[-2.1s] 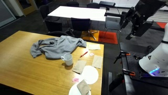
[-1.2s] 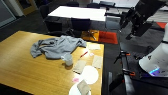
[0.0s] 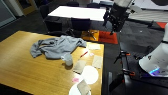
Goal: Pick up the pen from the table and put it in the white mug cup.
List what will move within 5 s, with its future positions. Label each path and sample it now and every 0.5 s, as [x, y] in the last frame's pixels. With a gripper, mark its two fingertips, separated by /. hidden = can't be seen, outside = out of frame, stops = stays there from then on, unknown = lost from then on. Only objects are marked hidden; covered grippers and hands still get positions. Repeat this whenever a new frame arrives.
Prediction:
gripper: [103, 26]/[110, 34] [96, 28]/[103, 35] [93, 29]/[100, 35] [93, 30]/[99, 36] [90, 33]/[96, 39] [87, 38]/[93, 43] [86, 41]/[91, 46] [84, 43]/[89, 47] [83, 46]/[88, 50] [83, 49]/[88, 53] [83, 50]/[87, 55]

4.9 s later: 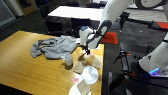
red pen: [84, 54] [84, 54] [84, 54] [84, 54] [83, 51] [82, 43] [81, 38] [79, 38] [77, 38] [73, 41] [68, 45]
gripper: [83, 50]/[88, 54] [82, 51]/[86, 56] [82, 53]/[85, 56] [82, 54]/[83, 55] [81, 51]/[82, 52] [80, 43]/[81, 44] [79, 38]/[79, 39] [77, 36]/[77, 37] [74, 38]/[74, 39] [74, 38]/[74, 39] [66, 44]/[66, 45]

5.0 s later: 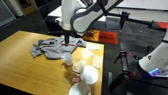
red pen: [68, 45] [62, 49] [60, 50] [61, 52] [63, 53] [65, 54] [66, 54] [65, 52] [65, 53] [66, 54] [67, 55]
gripper: [66, 44]/[66, 45] [60, 48]/[60, 50] [59, 49]/[59, 50] [59, 52]/[60, 53] [62, 53]/[64, 54] [63, 54]/[64, 55] [64, 54]/[65, 55] [63, 52]/[65, 53] [63, 53]/[65, 54] [64, 53]/[66, 54] [65, 56]/[66, 56]

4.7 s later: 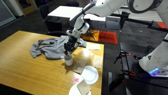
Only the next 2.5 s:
red pen: [66, 54] [67, 56] [67, 58] [67, 59] stops
gripper: [65, 54]/[66, 55] [65, 57]/[66, 58] [64, 56]/[68, 59] [63, 54]/[69, 58] [60, 49]/[66, 54] [59, 41]/[65, 47]

